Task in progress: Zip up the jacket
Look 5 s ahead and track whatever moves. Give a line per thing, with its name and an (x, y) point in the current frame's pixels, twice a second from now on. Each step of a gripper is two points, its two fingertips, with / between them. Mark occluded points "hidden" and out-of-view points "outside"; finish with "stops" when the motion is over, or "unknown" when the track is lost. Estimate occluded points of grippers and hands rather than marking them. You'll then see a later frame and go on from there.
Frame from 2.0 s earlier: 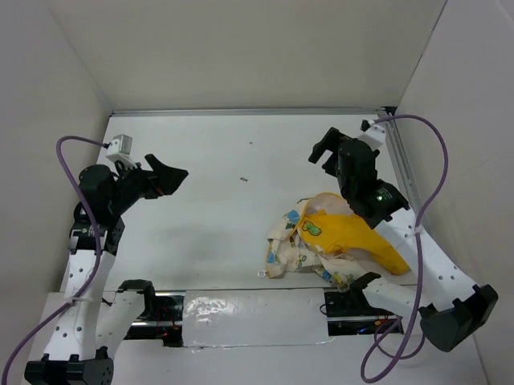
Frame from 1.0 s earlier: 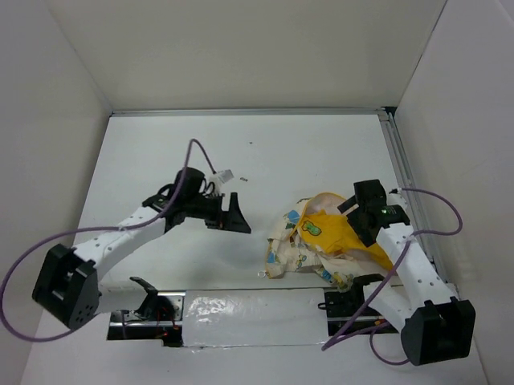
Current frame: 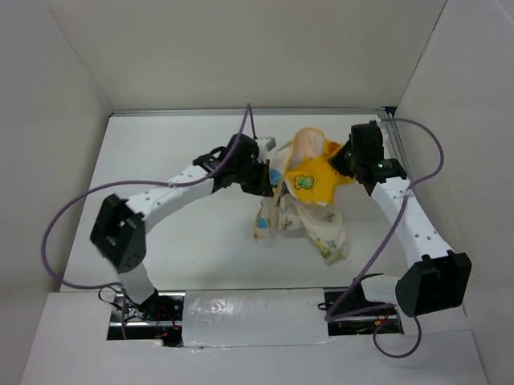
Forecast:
yellow and cream patterned hooded jacket: (305, 191) (289, 173) (288, 194) (287, 192) (287, 192) (287, 192) (287, 192) (286, 194) stops
robot's left gripper: (272, 194)/(272, 194) (237, 194)/(237, 194) (234, 222)/(256, 223) (214, 213)/(236, 208) (211, 203)/(231, 195) (227, 199)/(232, 197) (231, 203)/(231, 203) (229, 208)/(229, 208) (240, 231)/(240, 231) (239, 251)/(241, 251) (236, 255)/(242, 255)
robot's right gripper: (331, 162)/(331, 162) (321, 125)/(321, 125) (291, 142)/(300, 145) (287, 161)/(312, 166) (244, 221)/(270, 221) (229, 222)/(251, 223) (234, 228)/(245, 229) (240, 233)/(240, 233) (274, 237)/(274, 237) (279, 240)/(279, 240) (279, 240)/(279, 240)

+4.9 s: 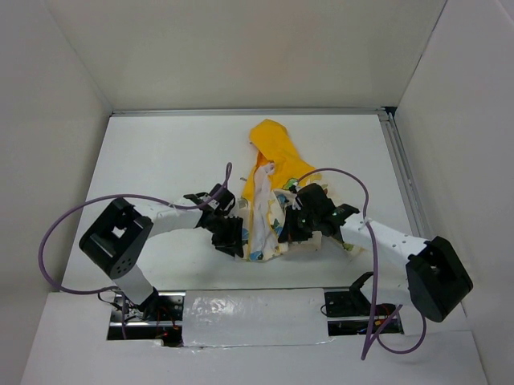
yellow and cream patterned hooded jacket: (285, 197) (286, 197) (286, 197) (287, 195) (287, 196) (287, 200) (289, 205) (286, 207) (287, 208) (288, 210) (292, 208)
robot's left gripper: (236, 255)/(243, 255) (240, 258)/(245, 258) (243, 258)/(243, 258) (254, 231)/(255, 231) (255, 210)/(256, 210) (260, 209)/(260, 210) (264, 217)/(264, 217) (260, 191)/(260, 191) (266, 198)/(266, 198) (276, 218)/(277, 218) (265, 207)/(266, 208)
robot's right gripper: (279, 240)/(279, 240) (278, 240)/(278, 240) (277, 240)/(277, 240) (267, 230)/(267, 230) (269, 201)/(269, 201) (270, 190)/(270, 190) (278, 171)/(278, 171) (276, 192)/(276, 192) (273, 189)/(273, 189) (269, 176)/(269, 176) (295, 166)/(295, 166)

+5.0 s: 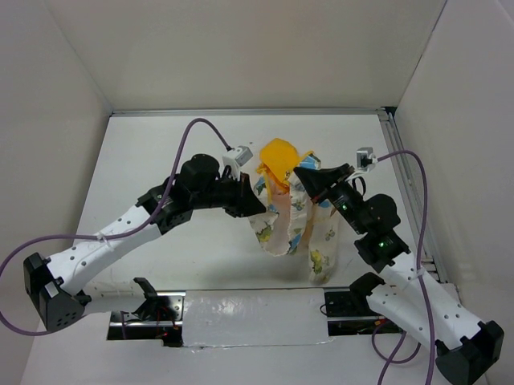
yellow and cream patterned hooded jacket: (292, 208) (288, 206) (284, 208) (284, 209) (284, 209) (284, 209) (284, 210) (281, 215) stops
robot's left gripper: (265, 208)/(265, 208) (251, 193)/(252, 193) (252, 190)/(252, 190) (255, 198)/(255, 199) (256, 199)/(256, 199) (256, 200)/(256, 200) (257, 204)/(257, 204) (255, 217)/(255, 217) (262, 224)/(262, 224) (263, 221)/(263, 222) (252, 223)/(259, 232)
robot's right gripper: (296, 166)/(296, 166) (288, 177)/(288, 177) (276, 190)/(276, 190) (270, 188)/(270, 188) (268, 188)/(268, 188) (267, 188)/(267, 188) (265, 186)/(265, 186) (264, 193)/(264, 193) (265, 193)/(265, 193) (267, 193)/(267, 193) (261, 194)/(261, 194)

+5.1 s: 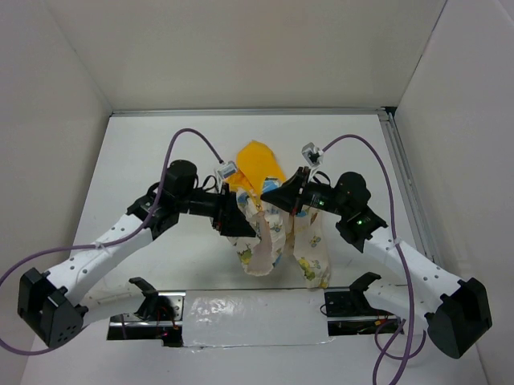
robot's left gripper: (249, 222)/(256, 232) (243, 212)/(251, 214) (248, 211)/(250, 212) (252, 212)/(252, 212) (256, 219)/(256, 219) (252, 216)/(252, 216) stops
robot's right gripper: (261, 195)/(261, 195) (257, 198)/(257, 198) (255, 196)/(255, 196) (253, 193)/(253, 193) (255, 197)/(255, 197) (257, 198)/(270, 195) (256, 222)/(267, 214) (248, 226)/(260, 217) (247, 224)/(255, 217) (249, 220)/(253, 217) (250, 217)/(254, 214)

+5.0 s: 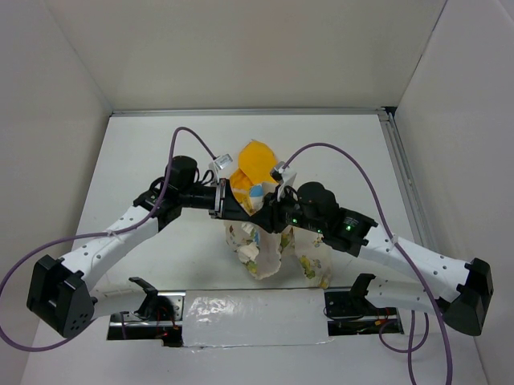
robot's left gripper: (250, 218)/(250, 218) (249, 221)/(249, 221) (251, 225)/(251, 225) (249, 239)/(249, 239) (247, 234)/(247, 234) (247, 230)/(247, 230) stops
robot's right gripper: (250, 217)/(254, 214) (250, 215)/(254, 212) (249, 214)/(254, 212) (246, 193)/(246, 193) (254, 220)/(258, 217) (251, 234)/(258, 230) (246, 230)/(249, 229) (249, 229)/(249, 229) (249, 225)/(249, 225) (250, 224)/(250, 224) (246, 217)/(246, 217)

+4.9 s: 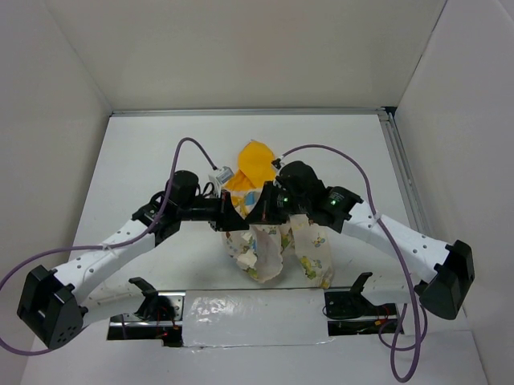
robot's left gripper: (249, 227)/(249, 227) (249, 228)/(249, 228) (246, 229)/(246, 229) (224, 229)/(244, 236) (237, 217)/(263, 229) (229, 207)/(258, 217) (250, 196)/(276, 212) (245, 195)/(268, 209) (238, 205)/(256, 213) (252, 213)/(252, 213) (242, 225)/(242, 225)
robot's right gripper: (246, 218)/(246, 218) (244, 210)/(244, 210) (243, 205)/(243, 205) (256, 186)/(256, 186) (255, 182)/(255, 182) (256, 183)/(256, 183) (254, 184)/(254, 184) (255, 183)/(255, 183) (255, 183)/(255, 183) (250, 187)/(250, 187) (242, 195)/(242, 195)

